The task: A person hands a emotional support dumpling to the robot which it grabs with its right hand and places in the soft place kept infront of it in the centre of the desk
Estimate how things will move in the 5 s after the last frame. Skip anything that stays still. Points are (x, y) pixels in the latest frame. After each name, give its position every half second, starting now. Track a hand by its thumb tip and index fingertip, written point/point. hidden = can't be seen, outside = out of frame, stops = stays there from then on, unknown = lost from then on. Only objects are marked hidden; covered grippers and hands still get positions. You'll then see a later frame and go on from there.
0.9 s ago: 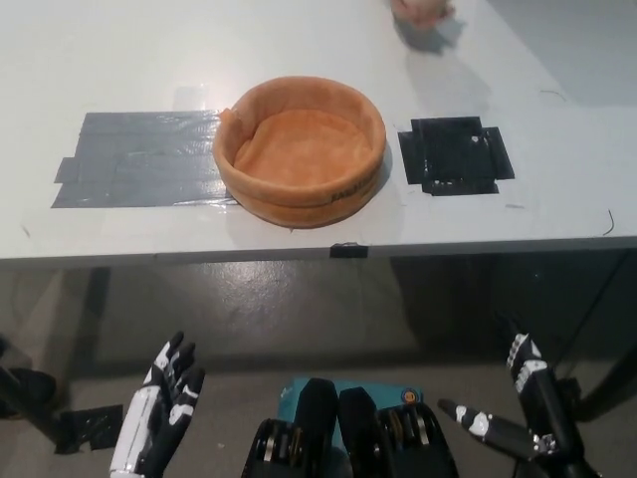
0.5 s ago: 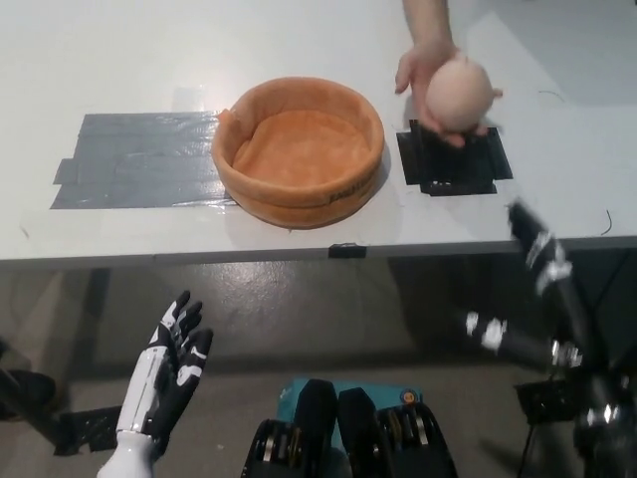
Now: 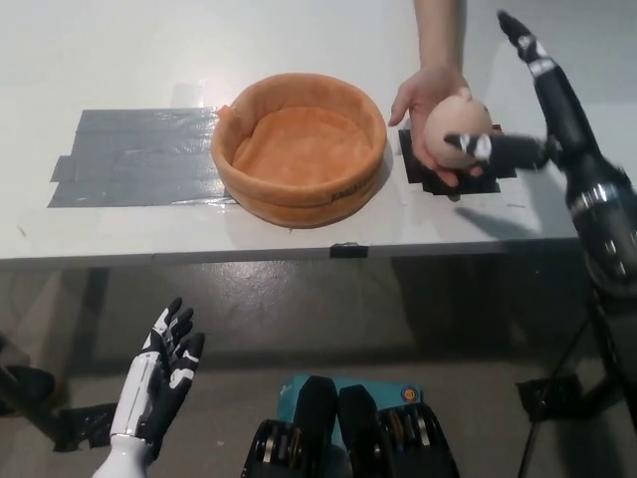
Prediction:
pale pink plush dumpling: (458, 130) (459, 130) (461, 126) (450, 120) (450, 137) (462, 148) (466, 101) hidden (275, 14) (294, 77) (322, 135)
left robot hand: (200, 335)/(179, 299) (202, 336)/(180, 300) (207, 337)/(183, 300) (207, 335)/(183, 298) (207, 334)/(183, 297) (206, 332)/(184, 296) (205, 332)/(184, 295) (206, 332)/(184, 295) (208, 331)/(187, 294) (217, 321)/(195, 283) (223, 313)/(201, 275)
right robot hand: (445, 138)/(501, 12) (426, 109)/(453, 5) (412, 126)/(441, 39) (400, 128)/(420, 37) (418, 166)/(429, 82) (441, 182)/(455, 115) (440, 129)/(471, 63) outside (261, 60)/(284, 1) (277, 116)/(294, 48) (273, 118)/(299, 39)
human hand: (391, 123)/(454, 185) (391, 118)/(455, 180) (399, 115)/(464, 176) (396, 104)/(456, 167) (391, 110)/(442, 178) (394, 117)/(439, 191) (404, 105)/(454, 178) outside outside outside outside

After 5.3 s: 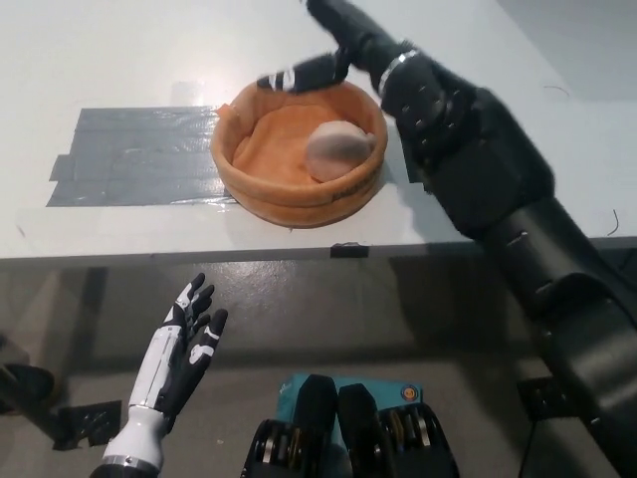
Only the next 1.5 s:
left robot hand: (223, 311)/(202, 274) (227, 304)/(204, 266) (227, 295)/(203, 258) (226, 301)/(202, 263)
right robot hand: (258, 83)/(297, 0) (314, 61)/(373, 0) (443, 274)/(490, 151) (456, 350)/(494, 262)

